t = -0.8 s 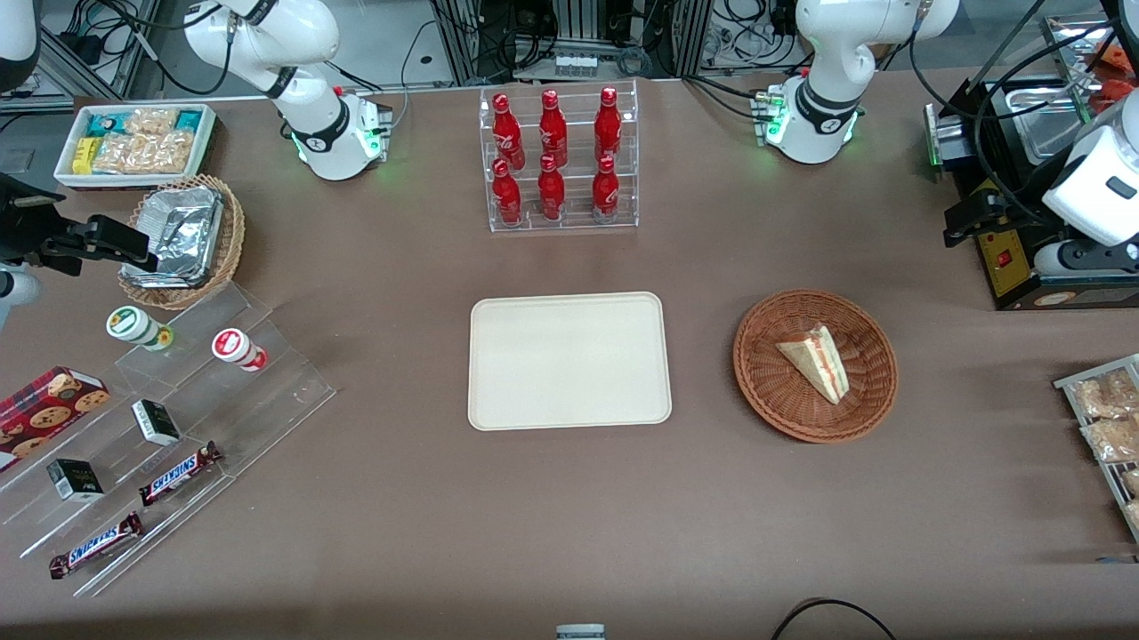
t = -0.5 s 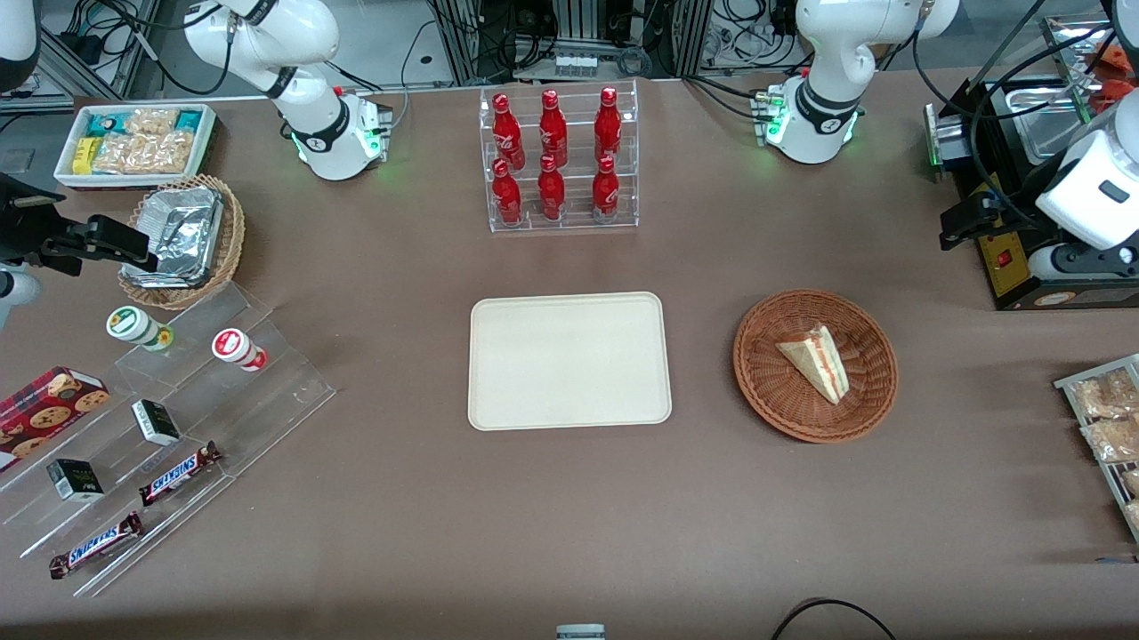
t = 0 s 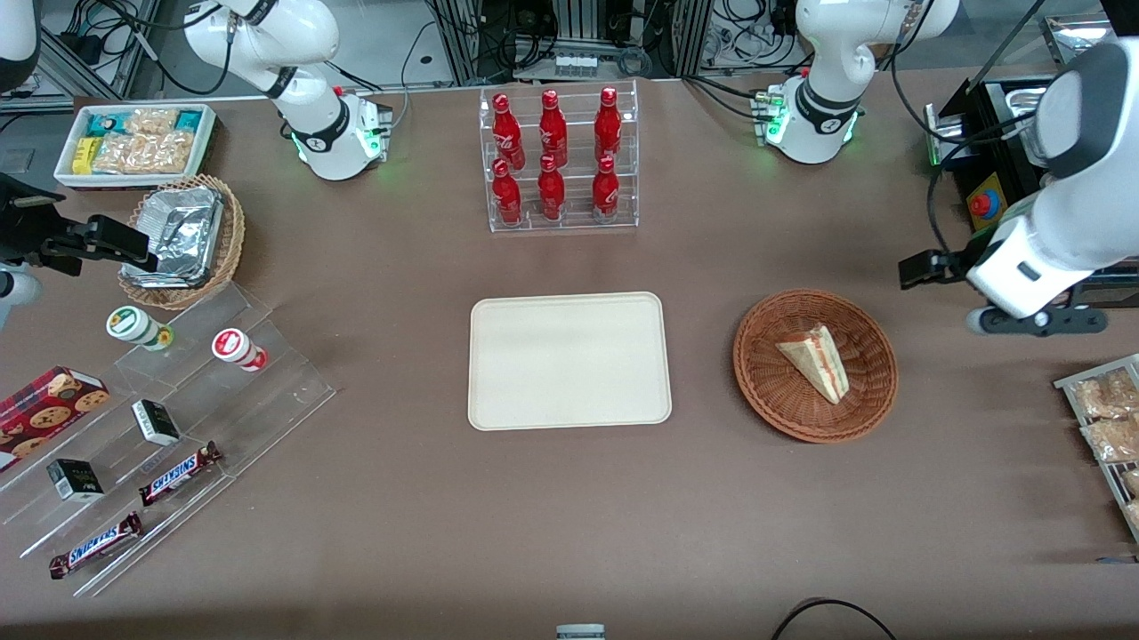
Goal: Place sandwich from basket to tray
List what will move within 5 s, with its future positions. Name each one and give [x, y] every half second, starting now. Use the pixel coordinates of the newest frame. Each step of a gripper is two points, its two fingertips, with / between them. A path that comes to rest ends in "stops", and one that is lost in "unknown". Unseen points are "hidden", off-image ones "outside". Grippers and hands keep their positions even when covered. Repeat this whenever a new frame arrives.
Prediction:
triangular sandwich: [815, 361] [815, 361] [815, 361] [815, 361] [815, 361] [815, 361] [815, 361] [815, 361] [791, 361] [691, 371] [618, 365]
gripper: [905, 284]/[971, 283] [869, 309]/[927, 307] [833, 331]/[883, 314] [814, 351]/[850, 320] [809, 360]/[841, 326] [801, 363]/[832, 330] [798, 362]/[823, 333] [804, 351]/[814, 341] [784, 343]/[791, 338] [685, 346]/[693, 342] [599, 343]/[606, 341]

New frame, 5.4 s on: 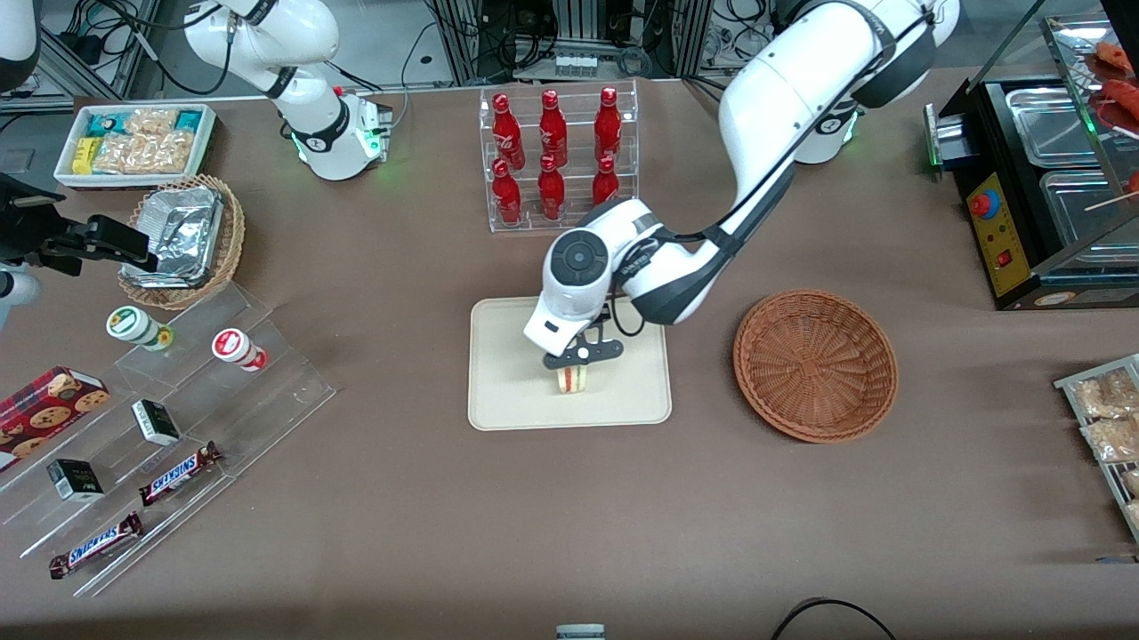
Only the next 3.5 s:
gripper: [565, 333]/[573, 331] [559, 338]/[567, 336] [549, 343]/[577, 336] [549, 361]/[599, 348] [655, 394]/[711, 387] [746, 399]/[806, 395] [799, 389]/[862, 386] [883, 347]/[950, 347]

